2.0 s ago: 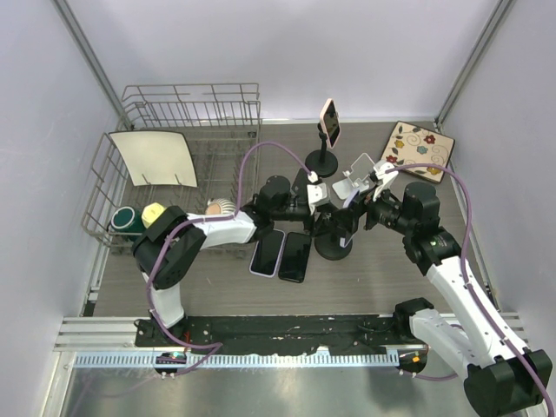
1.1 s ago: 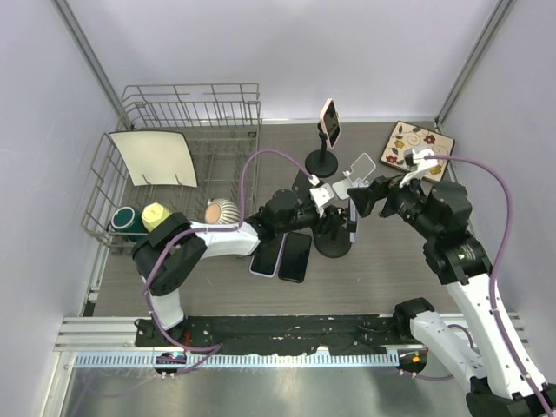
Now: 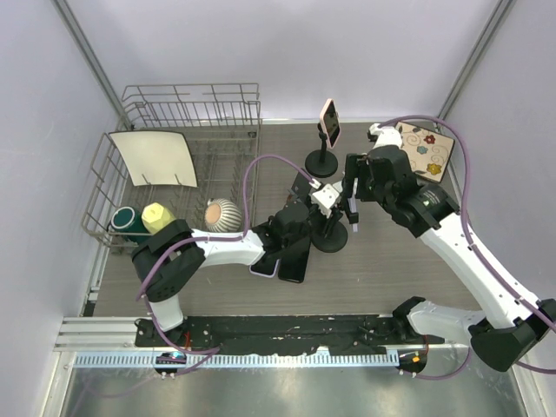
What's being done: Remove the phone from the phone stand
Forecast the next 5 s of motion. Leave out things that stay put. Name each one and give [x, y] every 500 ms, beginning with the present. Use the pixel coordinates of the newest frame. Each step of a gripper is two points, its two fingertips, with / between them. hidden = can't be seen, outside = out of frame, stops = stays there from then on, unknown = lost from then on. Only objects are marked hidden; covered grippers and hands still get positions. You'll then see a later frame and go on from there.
phone in lavender case: [353, 203] [352, 202] [352, 203] [350, 202] [350, 202] [351, 205] [352, 209] [351, 213] [362, 213] [376, 212] [379, 216]
black round-base phone stand: [334, 223] [333, 222] [333, 223] [332, 222] [332, 222] [333, 225] [334, 229] [334, 232] [339, 229] [346, 228] [355, 238]
robot's left gripper: [334, 206]/[341, 212] [332, 204]/[340, 210] [333, 206]/[340, 212] [333, 205]/[340, 211] [333, 205]/[340, 211] [334, 207]/[341, 212] [334, 211]/[342, 216] [334, 213]/[341, 218] [332, 213]/[339, 217] [309, 207]/[309, 207] [326, 211]/[344, 230]
robot's right gripper: [343, 183]/[371, 182] [341, 187]/[364, 186] [355, 194]/[359, 194] [347, 191]/[356, 191] [345, 188]/[353, 188] [350, 194]/[355, 193] [356, 198]/[360, 199] [359, 200]/[363, 200] [359, 199]/[363, 200] [393, 201]/[398, 202] [383, 202]/[388, 202]

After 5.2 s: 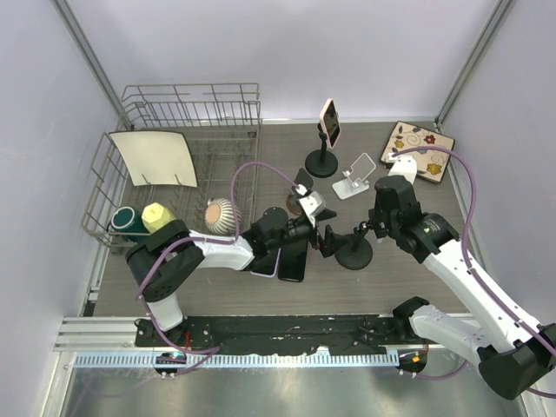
phone in lavender case: [381, 217] [380, 212] [385, 201] [394, 193] [389, 194] [369, 197] [355, 201] [350, 204] [340, 200] [334, 205] [334, 210]
black round-base phone stand: [358, 242] [355, 239] [350, 228] [349, 213] stops
robot's left gripper: [337, 214]/[352, 239] [354, 216]/[368, 242] [356, 219]/[360, 225] [343, 193]/[357, 210] [336, 188]/[357, 217] [351, 194]/[375, 224] [348, 197]/[367, 215] [352, 204]/[354, 205] [338, 211]/[341, 213] [327, 210]/[329, 211] [330, 214]/[332, 215]
robot's right gripper: [381, 201]/[386, 202] [379, 199]/[383, 199] [385, 182]/[389, 183] [404, 174]/[409, 175] [401, 170]/[406, 171] [375, 176]/[380, 177] [361, 182]/[365, 183] [357, 181]/[367, 186] [357, 169]/[378, 175] [333, 181]/[354, 180] [327, 186]/[349, 185]

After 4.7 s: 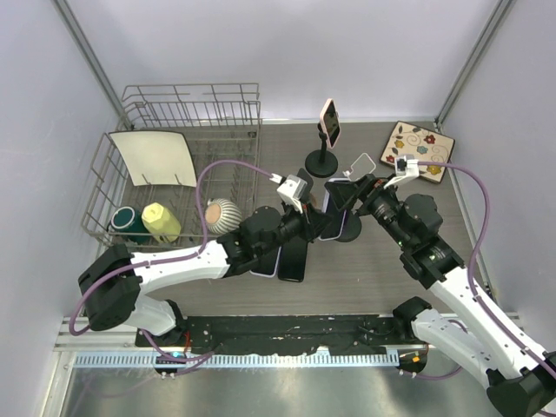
phone in lavender case: [334, 209] [333, 211] [333, 213] [334, 217] [338, 229] [331, 253] [328, 260] stops
robot's left gripper: [330, 213]/[332, 214] [329, 215]/[331, 216] [329, 218]/[331, 219] [330, 219]/[332, 220] [300, 208]/[320, 220] [234, 184]/[261, 193] [195, 188]/[226, 197] [189, 188]/[221, 195] stops
robot's right gripper: [327, 183]/[349, 182] [327, 187]/[350, 187] [325, 193]/[349, 194] [319, 202]/[341, 203] [326, 214]/[350, 215] [315, 244]/[341, 241] [314, 253]/[339, 251] stops

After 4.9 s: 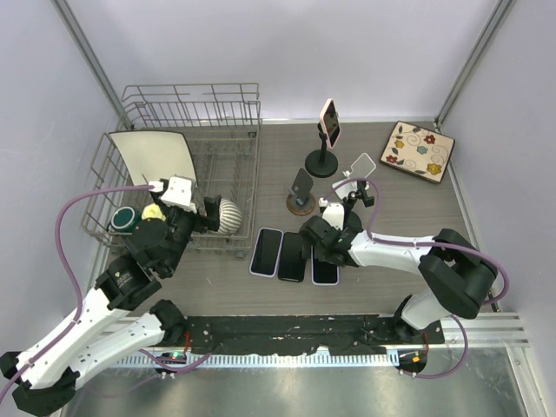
black round-base phone stand: [348, 212] [348, 212] [348, 212] [348, 212] [349, 210] [349, 207] [349, 207] [365, 203] [399, 192] [420, 182] [423, 179]
robot's right gripper: [310, 250]/[338, 251] [312, 244]/[340, 246] [330, 222]/[354, 224] [358, 202]/[383, 205] [355, 198]/[377, 196] [357, 194]/[378, 192] [360, 198]/[382, 194] [371, 195]/[381, 193] [421, 191]/[430, 193] [439, 173]/[447, 177] [435, 157]/[463, 175]

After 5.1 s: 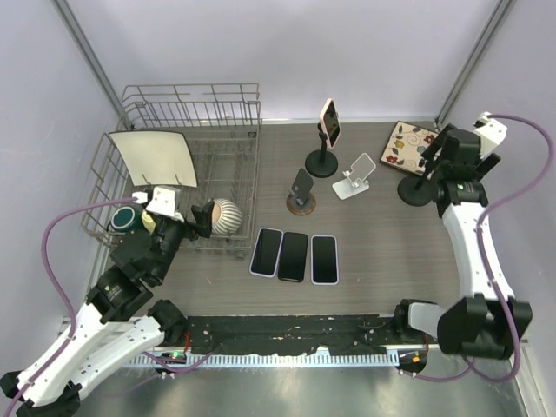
black round-base phone stand: [322, 150] [322, 150] [322, 150] [322, 150] [321, 150] [317, 150] [339, 176] [364, 206] [365, 222] [362, 228] [362, 228]
phone in pink case: [330, 123] [330, 123] hidden [330, 123] [329, 122] [324, 121] hidden hidden [386, 205] [383, 206] [381, 208]
robot's left gripper: [181, 192]/[212, 200] [181, 192]/[212, 199] [182, 192]/[213, 199] [183, 192]/[214, 199] [183, 192]/[214, 199] [183, 192]/[214, 200] [183, 193]/[214, 200] [186, 193]/[217, 201] [198, 195]/[227, 205] [252, 197]/[279, 211] [327, 197]/[346, 222]
robot's right gripper: [441, 150]/[469, 169] [374, 123]/[404, 129] [310, 115]/[341, 113] [311, 116]/[337, 115] [326, 115]/[331, 115] [319, 111]/[323, 111] [350, 86]/[355, 86] [392, 158]/[397, 158] [387, 195]/[392, 195] [383, 197]/[388, 197] [372, 198]/[391, 198]

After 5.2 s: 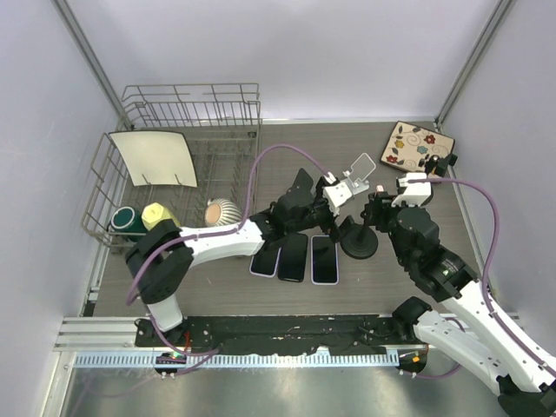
black round-base phone stand: [362, 228] [362, 228] [363, 228] [363, 228] [362, 226] [358, 224] [356, 224] [353, 222] [343, 210] [331, 195] [327, 189]
phone in pink case: [381, 208] [381, 208] [382, 208] [382, 208] [382, 205] [375, 201] [375, 203] hidden hidden [396, 205] hidden
robot's left gripper: [343, 197]/[358, 224] [361, 197]/[373, 222] [372, 209]/[376, 218] [375, 216]/[375, 217] [372, 211]/[372, 212] [363, 206]/[364, 207] [360, 210]/[361, 210] [350, 205]/[351, 205] [352, 198]/[353, 199] [333, 173]/[334, 173] [317, 169]/[333, 180]
robot's right gripper: [371, 200]/[392, 200] [372, 202]/[391, 202] [375, 202]/[386, 202] [377, 201]/[388, 201] [381, 201]/[386, 201] [373, 195]/[378, 195] [375, 198]/[380, 198] [398, 200]/[402, 201] [397, 202]/[401, 202] [398, 202]/[403, 203] [388, 209]/[393, 209]

